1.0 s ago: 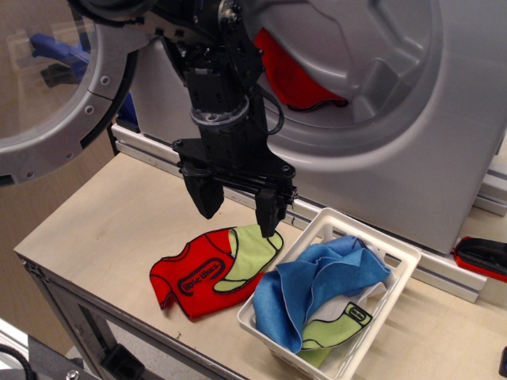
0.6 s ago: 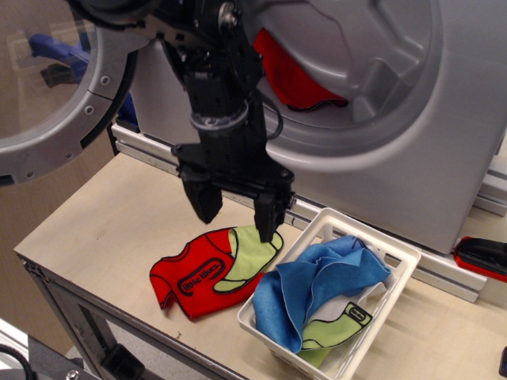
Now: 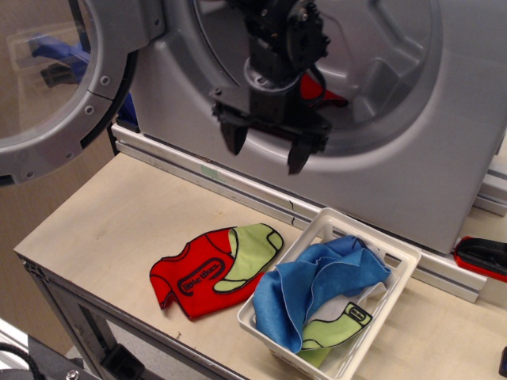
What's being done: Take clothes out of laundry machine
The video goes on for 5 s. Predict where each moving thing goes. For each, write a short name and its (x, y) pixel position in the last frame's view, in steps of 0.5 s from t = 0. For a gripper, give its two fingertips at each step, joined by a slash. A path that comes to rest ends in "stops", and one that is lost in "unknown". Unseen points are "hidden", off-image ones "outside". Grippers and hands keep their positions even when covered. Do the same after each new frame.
red cloth with black trim: (292, 77) (292, 77) (292, 77) (292, 77) (301, 81) (306, 84) (303, 97) (289, 110) (269, 127) (300, 162) (352, 235)
black robot gripper: (235, 154)/(294, 173) (236, 120)/(295, 138) (249, 88)/(303, 106) (249, 71)/(300, 91) (262, 69)/(310, 92) (273, 77)/(313, 95) (284, 93)/(299, 100) (271, 103)/(284, 109) (250, 106)/(264, 112) (279, 143)/(294, 147) (328, 214)/(345, 218)

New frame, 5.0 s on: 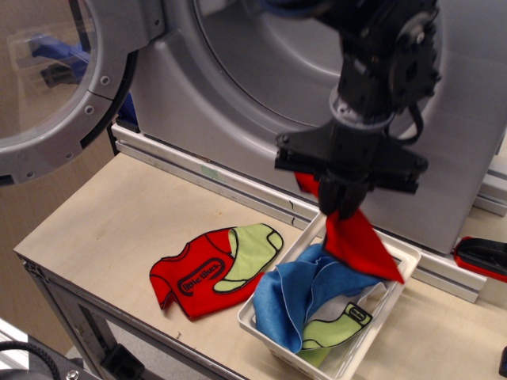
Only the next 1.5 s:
red cloth with black trim: (352, 235) (338, 287) (333, 314) (333, 311)
black robot gripper: (328, 214)/(345, 218) (314, 267)/(330, 271) (306, 306)/(323, 310) (294, 294)/(345, 302)

